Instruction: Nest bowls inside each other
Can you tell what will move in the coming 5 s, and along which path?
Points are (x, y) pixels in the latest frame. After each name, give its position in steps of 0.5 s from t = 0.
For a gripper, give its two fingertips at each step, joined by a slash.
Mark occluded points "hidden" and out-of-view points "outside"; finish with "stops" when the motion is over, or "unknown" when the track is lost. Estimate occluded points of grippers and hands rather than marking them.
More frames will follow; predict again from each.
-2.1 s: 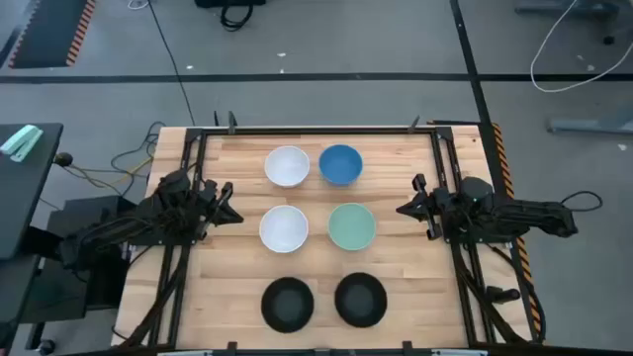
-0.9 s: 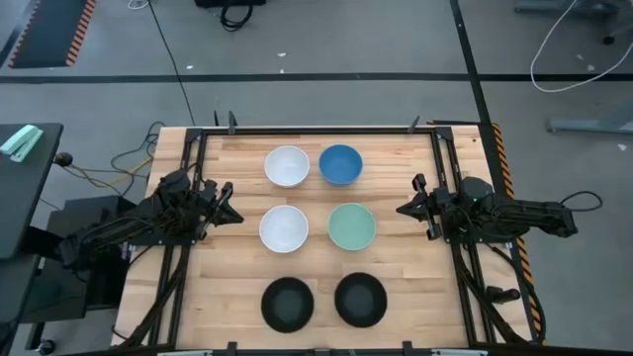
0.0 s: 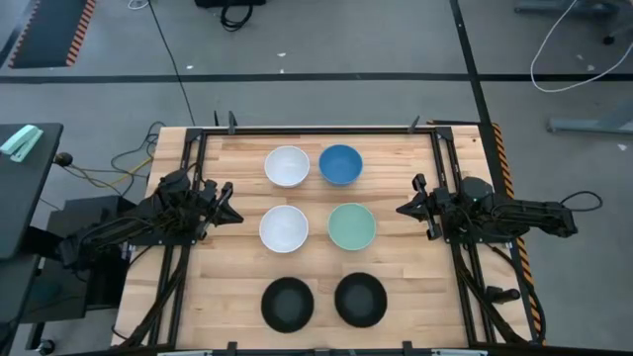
robot's left gripper: (243, 220)/(242, 221) (243, 220)/(242, 221) (243, 219)/(242, 221) (241, 212)/(240, 214) (241, 194)/(240, 195) (238, 188)/(238, 190) (242, 174)/(242, 178) (251, 174)/(251, 178) stops
robot's right gripper: (396, 210)/(395, 209) (396, 210)/(395, 209) (396, 210)/(395, 209) (402, 191)/(402, 190) (410, 179)/(410, 178) (380, 178)/(380, 177) (367, 170)/(368, 167) (350, 153)/(353, 151) (342, 157)/(344, 155) stops

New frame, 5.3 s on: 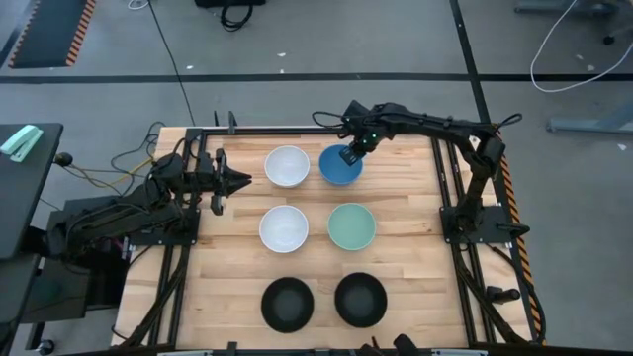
blue bowl: (340, 165) (339, 166) (339, 166) (338, 166) (338, 165) (334, 167) (335, 172) (334, 171) (334, 176) (339, 193) (348, 212)
robot's right gripper: (355, 154)/(358, 151) (356, 158)/(359, 156) (356, 155)/(359, 153) (356, 156)/(360, 154) (354, 163)/(358, 160) (350, 164)/(354, 161) (350, 161)/(351, 161) (349, 158)/(349, 158) (345, 157)/(346, 157) (354, 181)/(355, 180) (364, 205)/(364, 205)

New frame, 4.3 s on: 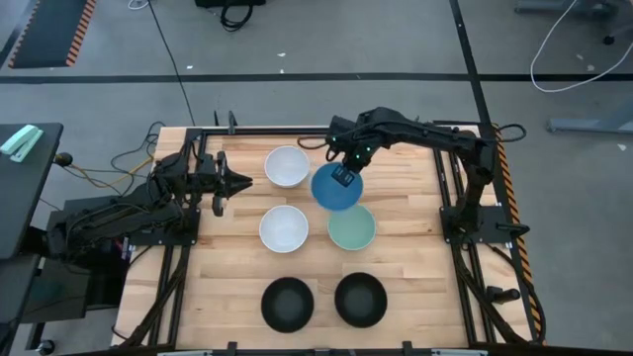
blue bowl: (336, 186) (344, 205) (352, 224) stops
robot's right gripper: (351, 169)/(351, 169) (359, 197)/(359, 197) (364, 208)/(364, 207) (368, 209)/(368, 209) (364, 209)/(364, 209) (365, 210)/(365, 209) (364, 212)/(367, 208) (363, 207)/(367, 202) (339, 173)/(343, 170) (313, 162)/(317, 159) (305, 161)/(309, 158)

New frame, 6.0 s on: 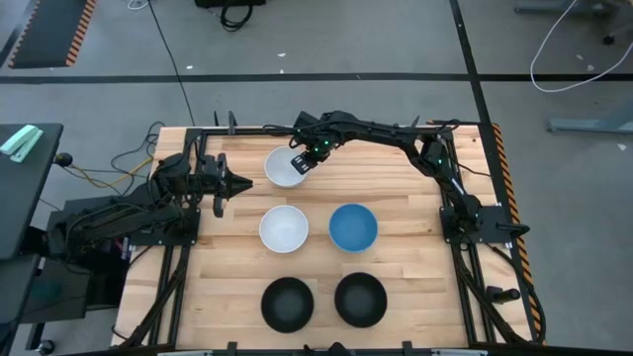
white bowl: (287, 166) (286, 168) (286, 171) (292, 176) (297, 173) (307, 173) (330, 190) (342, 222) (351, 231) (350, 229) (349, 226)
robot's right gripper: (307, 166)/(311, 163) (306, 168)/(310, 166) (305, 169)/(309, 166) (309, 163)/(309, 163) (312, 163)/(312, 163) (325, 154)/(325, 154) (351, 173)/(351, 173) (360, 201)/(360, 201) (365, 210)/(365, 210) stops

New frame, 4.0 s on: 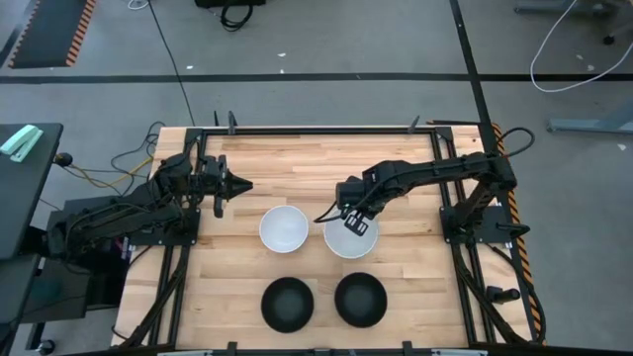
white bowl: (284, 228) (284, 228) (284, 228) (284, 228) (284, 228) (284, 228) (284, 228) (284, 228) (283, 228) (287, 225) (299, 219)
robot's left gripper: (253, 184)/(253, 187) (253, 184)/(253, 187) (253, 184)/(253, 186) (253, 184)/(253, 187) (260, 197)/(260, 200) (258, 216)/(258, 219) (268, 210)/(270, 213) (270, 208)/(273, 213) (273, 208)/(275, 213) (277, 209)/(277, 210) (287, 205)/(287, 205)
robot's right gripper: (365, 210)/(365, 210) (366, 208)/(366, 207) (362, 209)/(364, 207) (362, 208)/(365, 204) (365, 198)/(369, 193) (369, 200)/(373, 195) (370, 207)/(373, 201) stops

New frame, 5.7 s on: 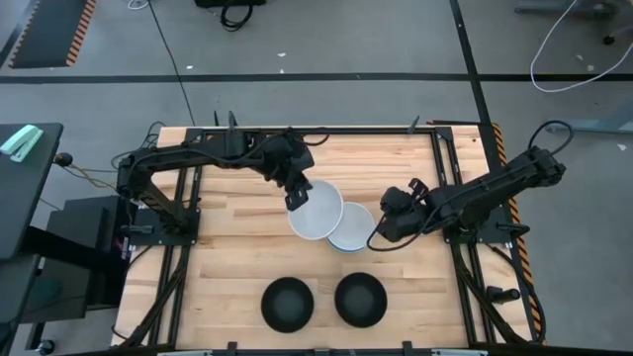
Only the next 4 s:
blue bowl: (350, 228) (350, 228) (345, 228) (332, 228) hidden hidden (315, 227) hidden hidden
white bowl: (349, 226) (349, 226) (344, 226) (328, 226) (315, 226) (315, 226) (315, 226) hidden hidden
white bowl: (315, 210) (313, 215) (312, 219) (311, 220) (310, 222) (311, 222) (312, 222) (314, 224) (315, 226)
robot's left gripper: (312, 187)/(312, 188) (312, 193)/(312, 194) (307, 197)/(308, 198) (307, 197)/(307, 198) (306, 202)/(306, 203) (307, 207)/(307, 207) (307, 201)/(307, 202) (308, 201)/(309, 204) (313, 198)/(315, 203)
robot's right gripper: (385, 208)/(389, 202) (387, 217)/(388, 216) (371, 228)/(371, 228) (349, 229)/(349, 229) (345, 220)/(345, 220) (353, 213)/(353, 213) stops

